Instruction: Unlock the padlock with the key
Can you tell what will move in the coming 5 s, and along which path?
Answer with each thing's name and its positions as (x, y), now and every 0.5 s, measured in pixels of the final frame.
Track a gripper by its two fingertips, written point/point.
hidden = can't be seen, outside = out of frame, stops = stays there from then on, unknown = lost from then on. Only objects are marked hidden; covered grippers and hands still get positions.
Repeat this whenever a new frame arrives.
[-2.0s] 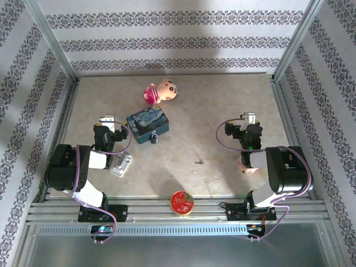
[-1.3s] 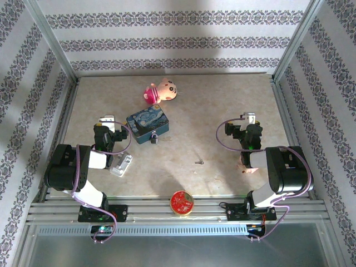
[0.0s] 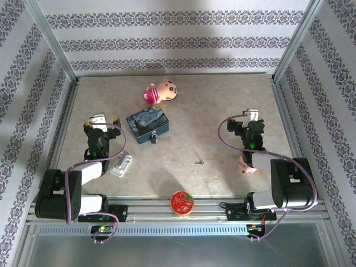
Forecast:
robot's left gripper: (93, 121)/(114, 118) (84, 118)/(105, 112) (94, 117)/(113, 112) (122, 119)/(141, 119) (139, 123)/(159, 126) (138, 121)/(159, 123) (141, 127)/(161, 129) (143, 128)/(163, 130) stops
robot's right gripper: (233, 117)/(253, 118) (234, 110)/(255, 112) (221, 122)/(241, 122) (208, 131)/(227, 129) (200, 140)/(217, 137) (198, 147)/(212, 145) (203, 159)/(211, 159) (200, 163)/(207, 163) (200, 162)/(203, 162) (201, 161)/(201, 161) (203, 159)/(203, 159)

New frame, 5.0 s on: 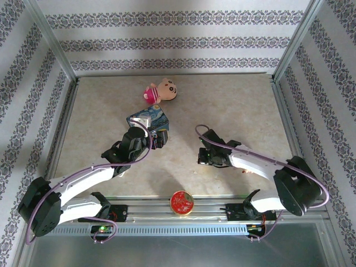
small silver key: hidden hidden hidden hidden (200, 145) (200, 144) (200, 143) (198, 141) (189, 138) (188, 140) (188, 142)
robot's left gripper: (145, 128)/(164, 131) (167, 134)/(179, 137) (187, 141)/(194, 143) (194, 142)/(199, 143) (196, 141)/(198, 142) (197, 140)/(198, 141) (198, 141)/(198, 141) (195, 136)/(195, 136) (186, 136)/(186, 136) (184, 138)/(184, 138) (185, 143)/(185, 143)
robot's right gripper: (203, 159)/(203, 159) (206, 146)/(206, 146) (204, 140)/(204, 140) (203, 140)/(203, 140) (203, 140)/(203, 140) (203, 141)/(203, 141) (203, 141)/(203, 141) (204, 139)/(208, 141) (194, 141)/(201, 140) (191, 144)/(195, 140) (188, 145)/(190, 140)

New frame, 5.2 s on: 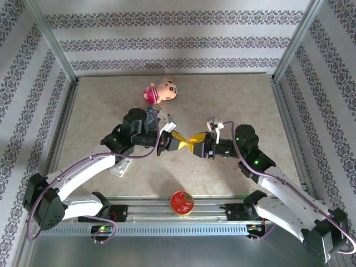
small silver key: (187, 142) (187, 142) (187, 142) (192, 142) (199, 144) (204, 147) (204, 146) (203, 145) (202, 145) (201, 143) (201, 142)
robot's left gripper: (186, 142)/(186, 142) (186, 141)/(186, 141) (185, 138)/(185, 138) (174, 120)/(183, 131) (155, 120)/(173, 122) (150, 134)/(169, 131) (153, 135)/(171, 132) (150, 141)/(165, 139) (149, 140)/(163, 138) (151, 134)/(163, 133) (149, 134)/(161, 132)
robot's right gripper: (187, 144)/(189, 140) (187, 145)/(189, 141) (188, 143)/(188, 143) (191, 142)/(191, 142) (199, 145)/(199, 145) (204, 148)/(204, 148) (205, 146)/(205, 146) (205, 146)/(205, 146) (204, 146)/(204, 146) (203, 144)/(203, 144) (202, 143)/(202, 143)

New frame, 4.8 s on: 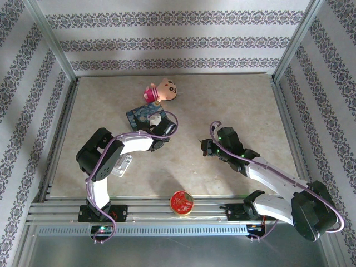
small silver key: (201, 142) (200, 141) (200, 141) (199, 142) (199, 148) (198, 153) (194, 156) (190, 157) (186, 155) (185, 153) (184, 151)
blue painted tin box: (147, 119) (146, 118) (146, 118) (147, 118) (154, 123) (161, 127) (164, 129) stops
robot's left gripper: (150, 134)/(162, 132) (149, 134)/(159, 132) (150, 133)/(155, 132) (152, 133)/(157, 132) (160, 139)/(165, 137) (172, 147)/(177, 145) (174, 147)/(178, 144) (176, 147)/(180, 145) (177, 147)/(181, 145) (177, 144)/(181, 141) (177, 144)/(180, 141)
robot's right gripper: (202, 143)/(202, 143) (202, 143)/(202, 143) (201, 143)/(201, 143) (201, 143)/(201, 143) (201, 149)/(201, 149) (200, 157)/(200, 157) (197, 158)/(197, 158) (192, 159)/(192, 159) (186, 156)/(186, 156) (187, 155)/(187, 155) (185, 153)/(185, 153)

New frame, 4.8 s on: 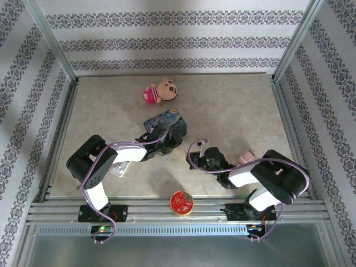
small silver key: (185, 152) (182, 149) (183, 148) (184, 147) stops
robot's right gripper: (186, 154)/(186, 154) (184, 151)/(184, 151) (185, 149)/(185, 149) (185, 148)/(185, 148) (185, 149)/(185, 149) (185, 148)/(185, 148) (184, 147)/(184, 147) (183, 147)/(183, 147) (183, 144)/(183, 144) (185, 147)/(185, 147) (186, 146)/(186, 146)

